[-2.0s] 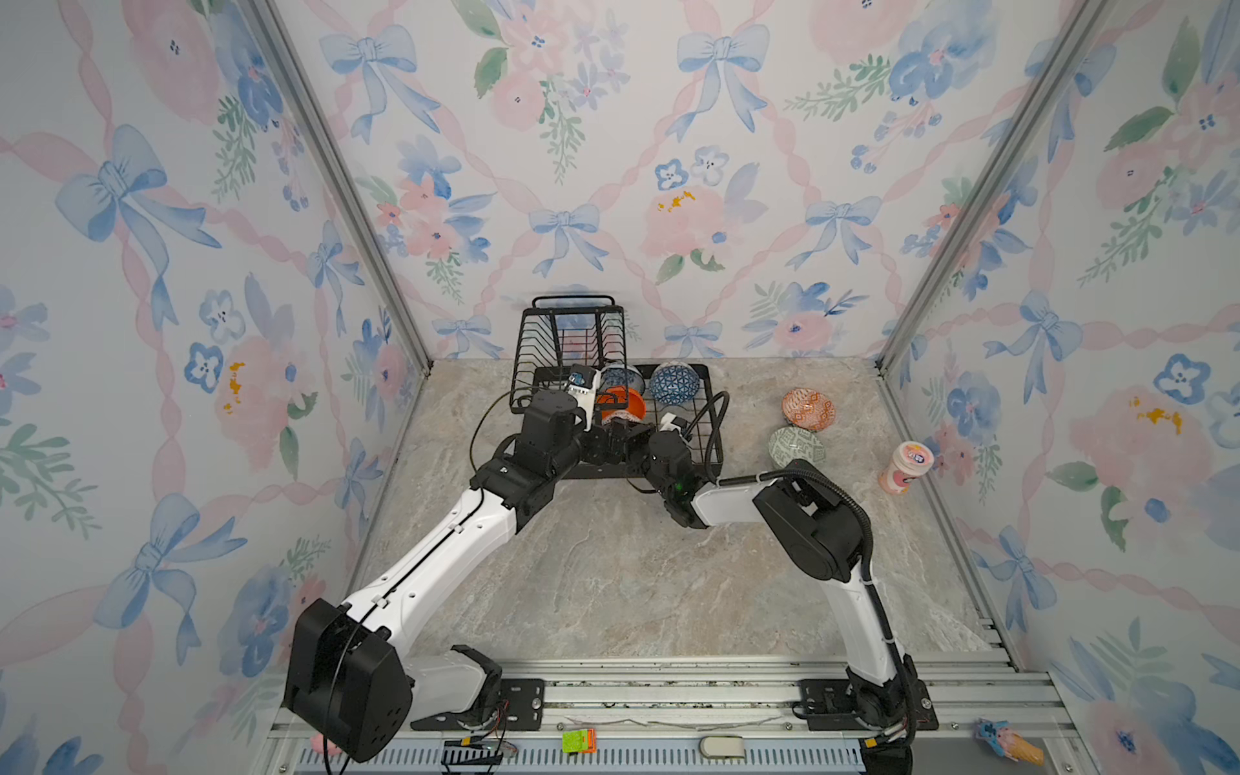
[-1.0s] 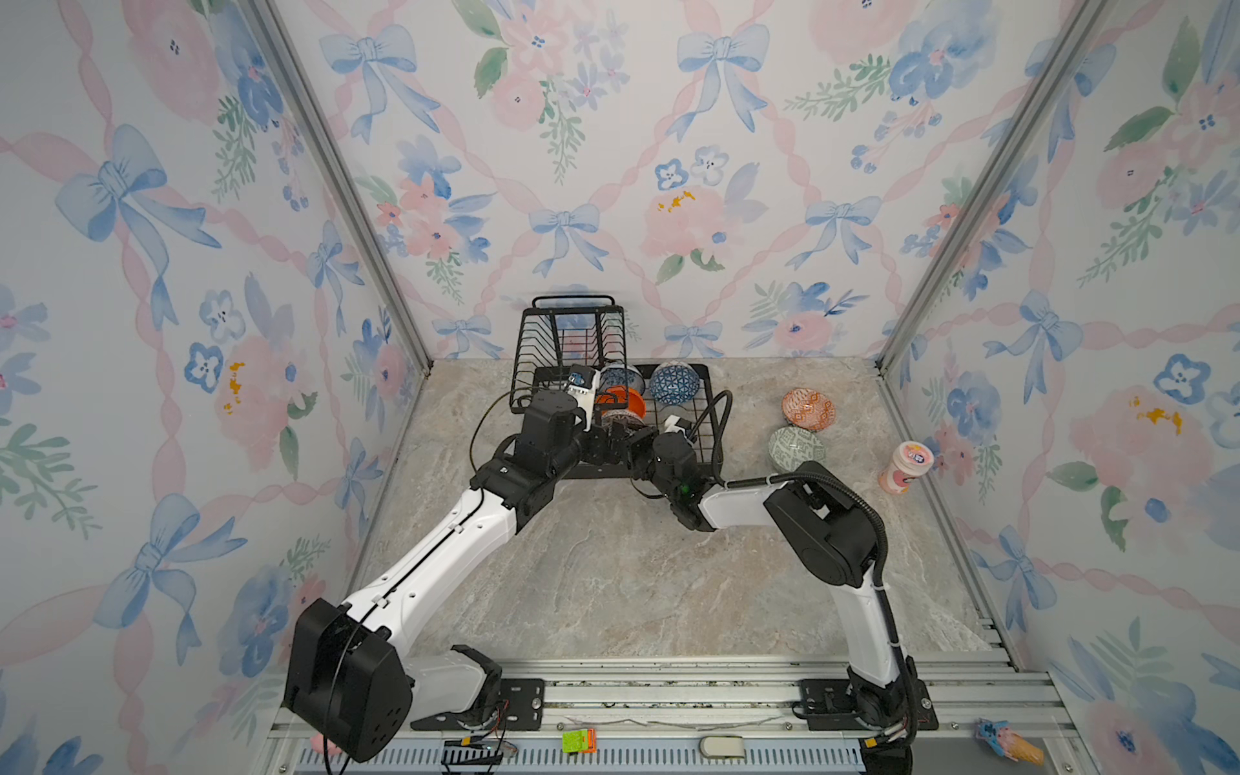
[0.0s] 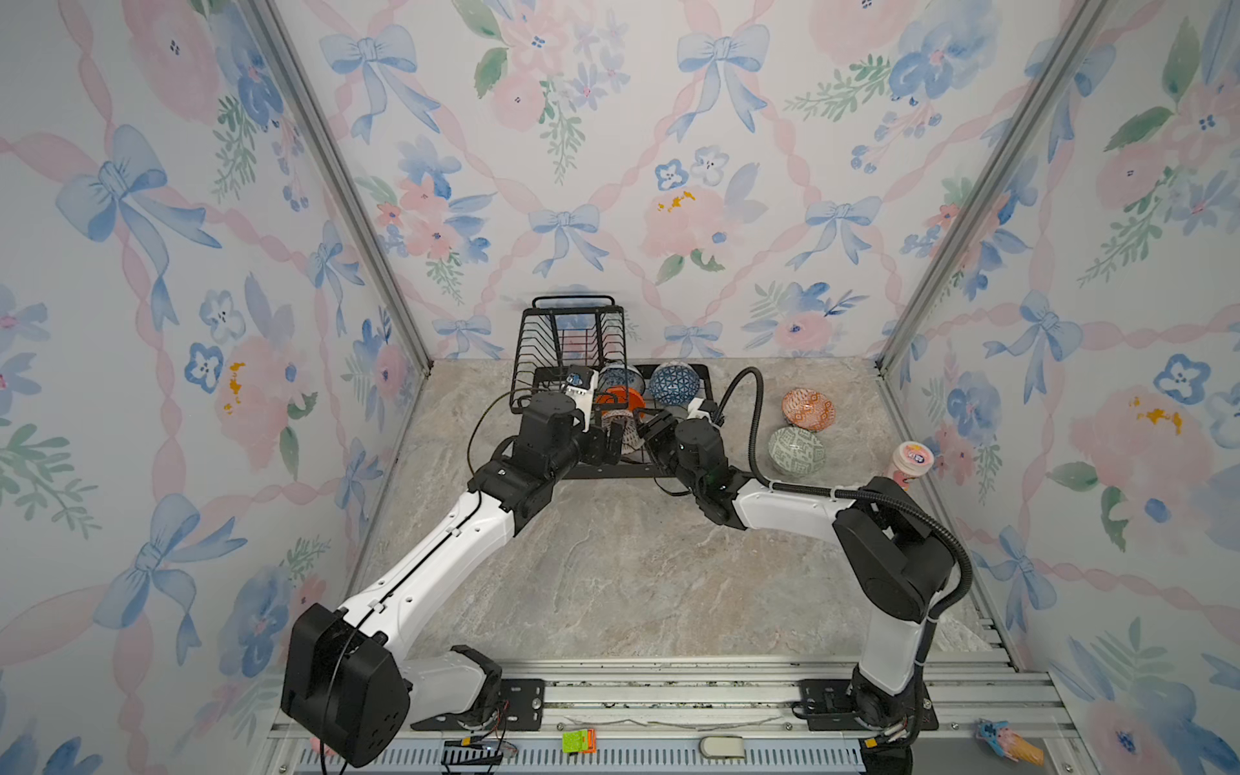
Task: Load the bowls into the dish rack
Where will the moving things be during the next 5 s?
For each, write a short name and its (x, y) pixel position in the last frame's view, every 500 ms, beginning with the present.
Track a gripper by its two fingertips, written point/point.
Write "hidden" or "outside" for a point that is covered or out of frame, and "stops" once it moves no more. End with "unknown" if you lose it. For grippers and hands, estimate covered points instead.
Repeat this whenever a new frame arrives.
robot's left gripper: (573, 410)/(623, 423) (583, 412)/(633, 428) (630, 406)/(682, 428) (707, 427)/(755, 456) (738, 432)/(786, 457) (744, 433)/(789, 455) (749, 442)/(795, 461) (742, 455)/(788, 470) (731, 445)/(777, 450) (733, 438)/(764, 437) (744, 441)/(761, 440)
robot's right gripper: (636, 409)/(645, 428) (683, 388)/(708, 418) (751, 396)/(789, 422) (814, 431)/(851, 461) (814, 455)/(842, 481) (806, 466)/(827, 484) (807, 469)/(819, 478) (803, 471)/(806, 473) (799, 449)/(801, 450) stops

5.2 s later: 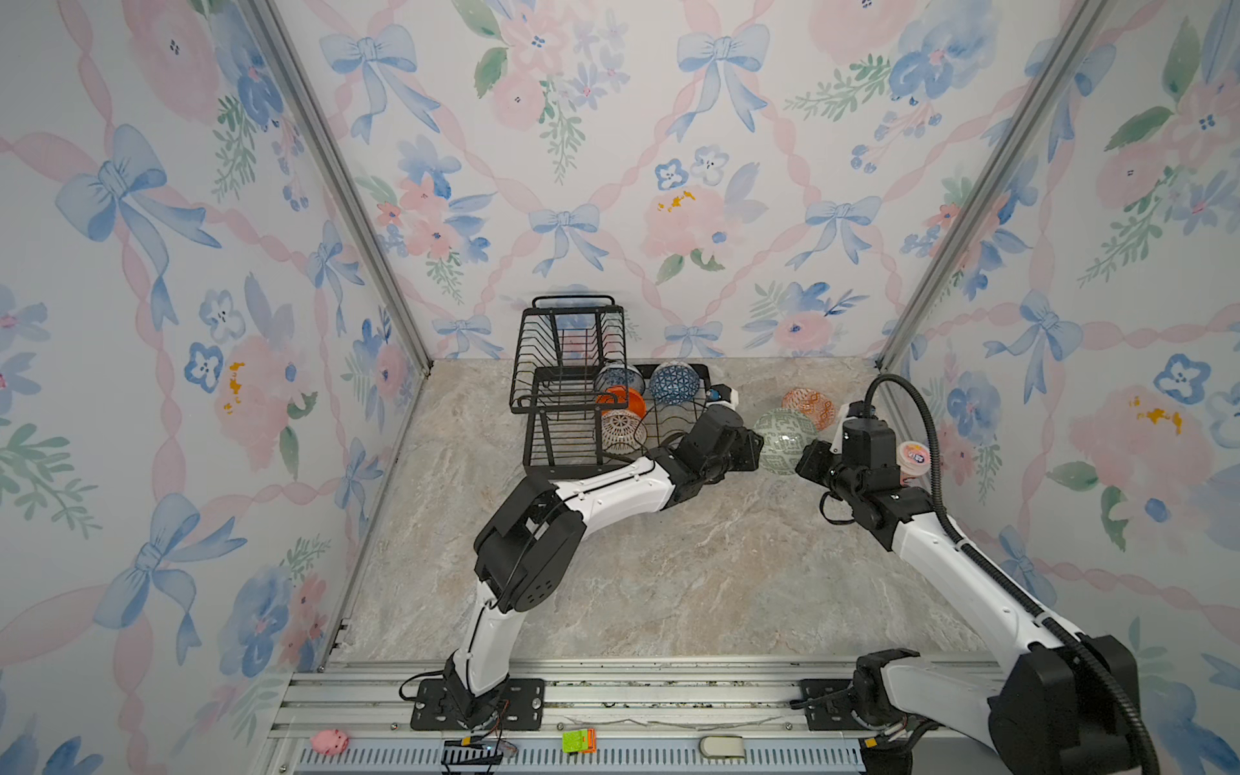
green patterned bowl: (783, 440) (779, 442) (768, 446) (749, 440) (740, 419) (748, 398) (749, 392) (743, 389) (734, 391) (740, 391) (748, 389)
robot's left gripper: (746, 441)/(762, 440) (752, 440)/(756, 440) (741, 448)/(744, 447) (724, 441)/(726, 441) (708, 418)/(710, 418) (718, 395)/(720, 395) (722, 387)/(724, 387) (719, 388)/(721, 388) (713, 395)/(716, 395) (717, 400)/(728, 400) (705, 405)/(737, 407)
robot's right gripper: (806, 449)/(808, 450) (801, 448)/(803, 449) (788, 446)/(799, 450) (776, 435)/(808, 449) (802, 407)/(838, 431) (788, 370)/(804, 406) (763, 355)/(766, 391) (752, 359)/(750, 380) (743, 366)/(742, 374) (747, 370)/(747, 375) (750, 372)/(751, 376)

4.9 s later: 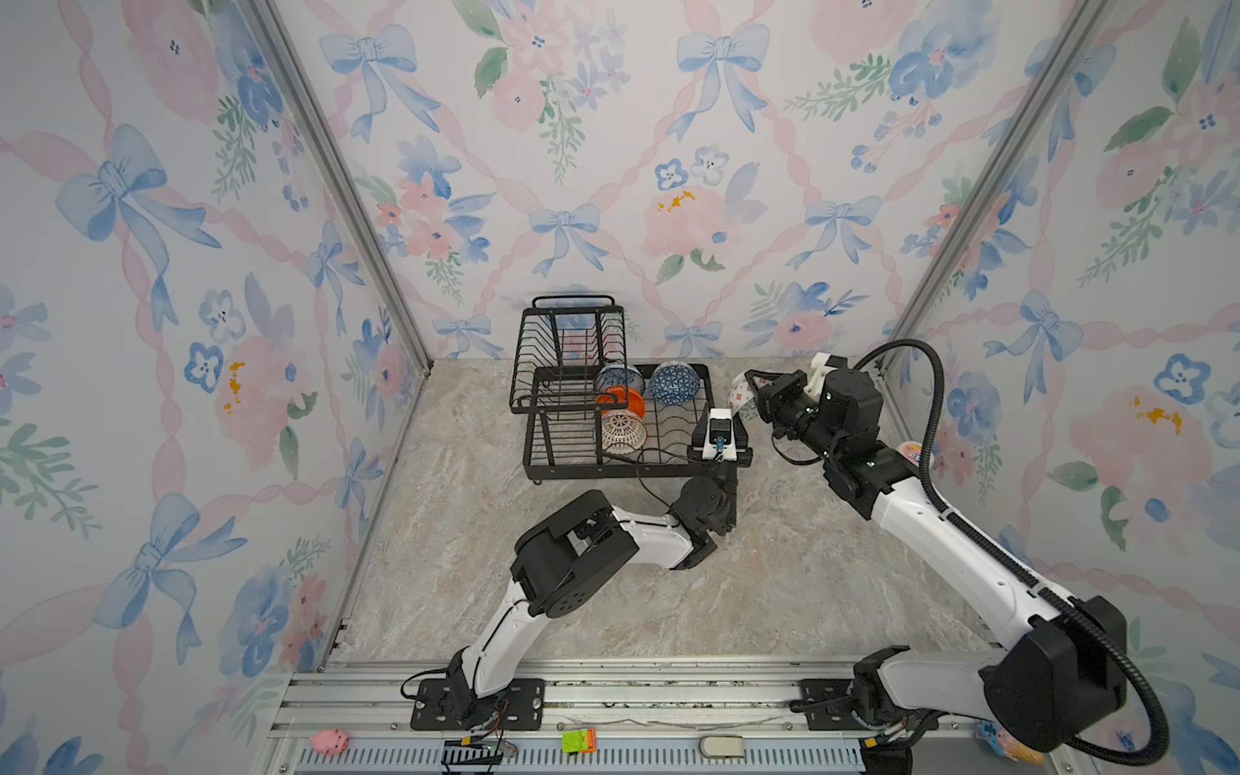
green patterned bowl: (744, 391) (763, 382) (771, 378) (715, 401) (686, 409) (676, 402) stops
robot's left gripper: (710, 403)/(735, 404) (688, 417)/(743, 423) (686, 401)/(741, 417) (629, 415)/(679, 434) (625, 431)/(672, 455) (619, 432)/(666, 451) stops
robot's right gripper: (749, 372)/(750, 376) (769, 360)/(769, 363) (774, 355)/(775, 358) (709, 378)/(711, 381) (679, 388)/(680, 391) (669, 382)/(670, 384) (659, 383)/(661, 385) (658, 383)/(659, 385) (661, 386)/(662, 388) stops

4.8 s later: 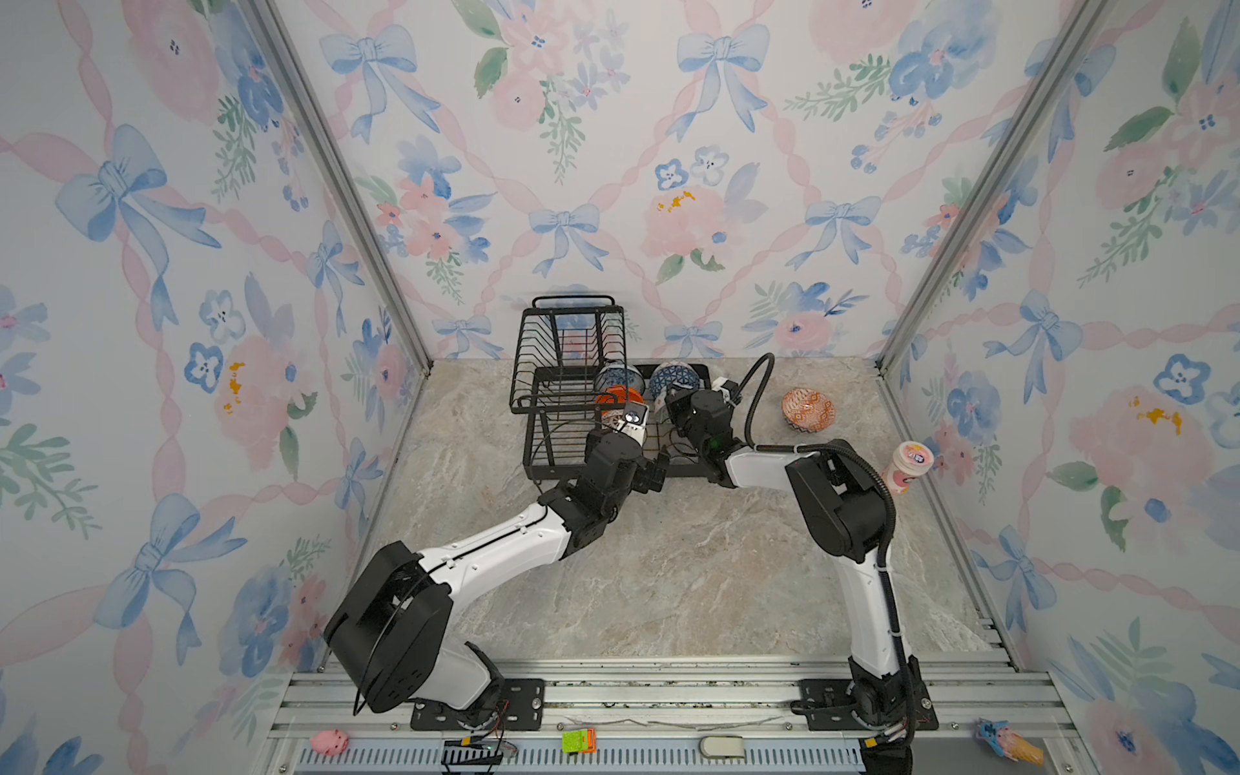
robot's left gripper: (613, 432)/(662, 448) (613, 432)/(662, 448) (613, 432)/(662, 448) (612, 431)/(661, 447) (610, 429)/(659, 445) (609, 428)/(658, 444) (615, 421)/(665, 438) (669, 417)/(718, 439) (706, 418)/(753, 441) (719, 417)/(765, 440) (719, 418)/(764, 441)
robot's right gripper: (667, 387)/(668, 389) (663, 391)/(664, 396) (663, 391)/(666, 399) (663, 390)/(667, 399) (668, 385)/(673, 396) (682, 377)/(692, 396) (718, 364)/(739, 396) (783, 389)/(814, 420) (819, 423)/(849, 456) (817, 420)/(845, 451) (818, 426)/(836, 446)

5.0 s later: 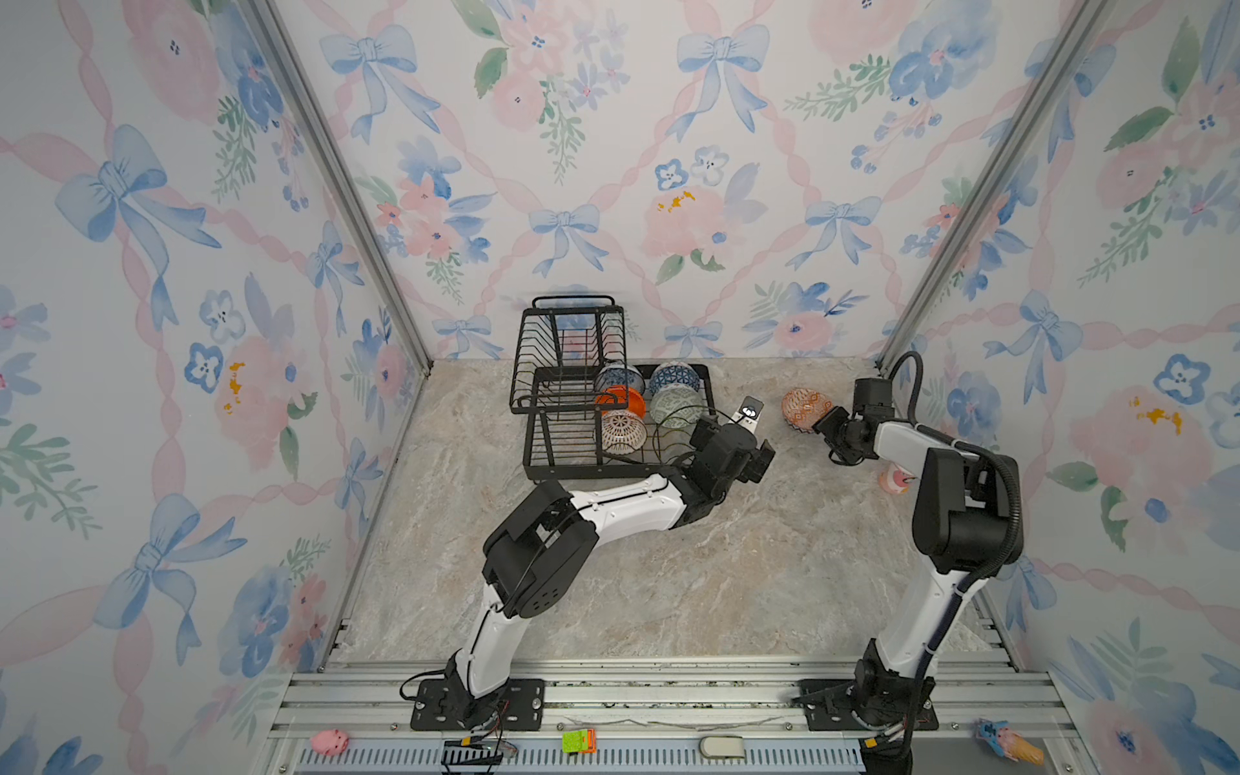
red patterned bowl: (808, 409) (804, 411) (792, 416) (780, 421) (768, 422) (758, 424) (754, 427) (756, 424) (749, 431) (739, 425) (735, 400)
robot's left gripper: (719, 418)/(764, 441) (718, 421)/(763, 444) (713, 429)/(758, 451) (707, 432)/(753, 452) (697, 438)/(746, 452) (688, 449)/(737, 455) (707, 435)/(743, 433) (724, 431)/(737, 429) (724, 429)/(726, 429) (715, 430)/(716, 429) (704, 397)/(706, 396)
robot's right gripper: (818, 426)/(836, 446) (820, 426)/(828, 434) (817, 429)/(819, 431) (798, 438)/(800, 440) (792, 437)/(794, 438) (782, 433)/(784, 434) (778, 438)/(780, 439) (779, 432)/(782, 433) (772, 432)/(779, 434) (761, 415)/(783, 425) (763, 369)/(793, 399)

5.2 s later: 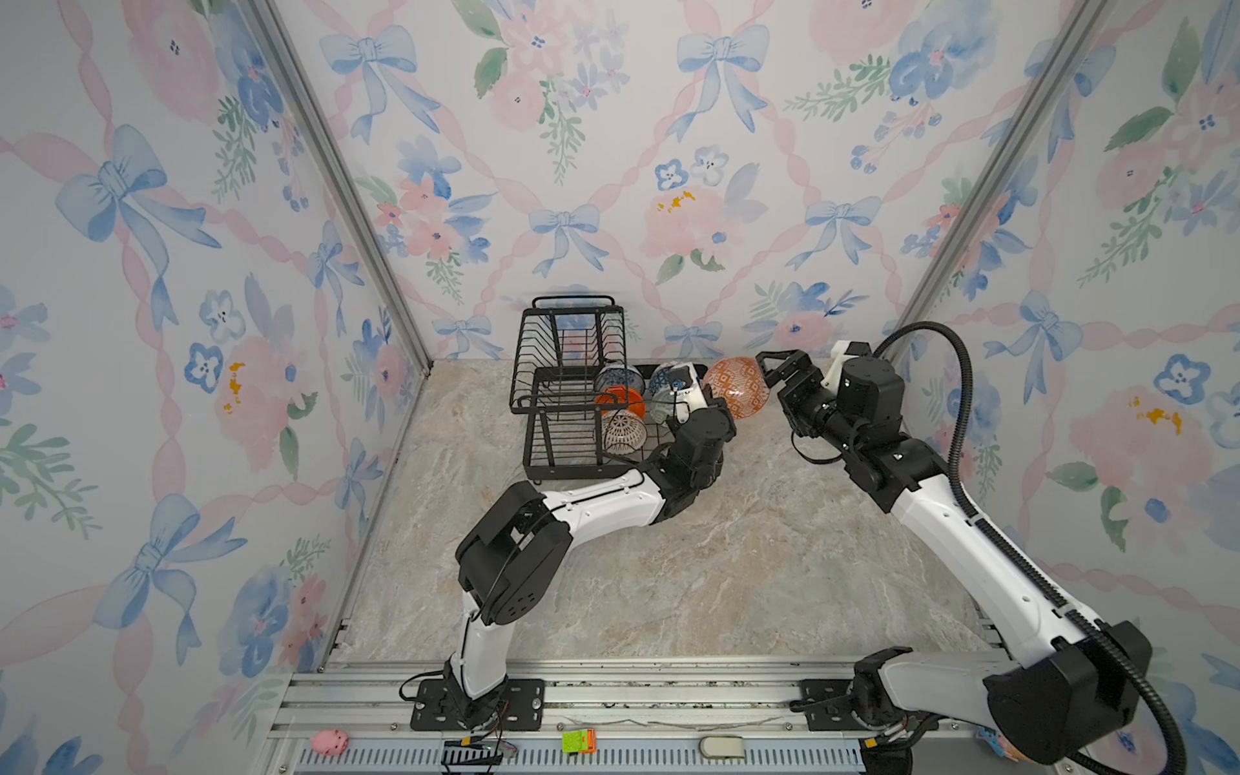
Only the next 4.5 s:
red patterned bowl: (734, 387) (734, 387) (727, 389) (728, 387) (736, 386) (746, 387) (728, 405) (699, 424) (686, 432) (678, 430)
robot's left gripper: (705, 387)/(707, 386) (708, 384)/(710, 384) (704, 387)/(707, 387) (700, 391)/(710, 390) (678, 396)/(727, 395) (673, 403)/(726, 410) (642, 408)/(694, 422) (607, 442)/(656, 457) stops
robot's right gripper: (760, 356)/(780, 391) (750, 337)/(749, 371) (739, 353)/(737, 366) (733, 360)/(733, 363) (742, 363)/(742, 366) (753, 364)/(753, 366) (729, 383)/(729, 385) (694, 406)/(695, 408) (679, 410)/(680, 412) (667, 407)/(668, 409)

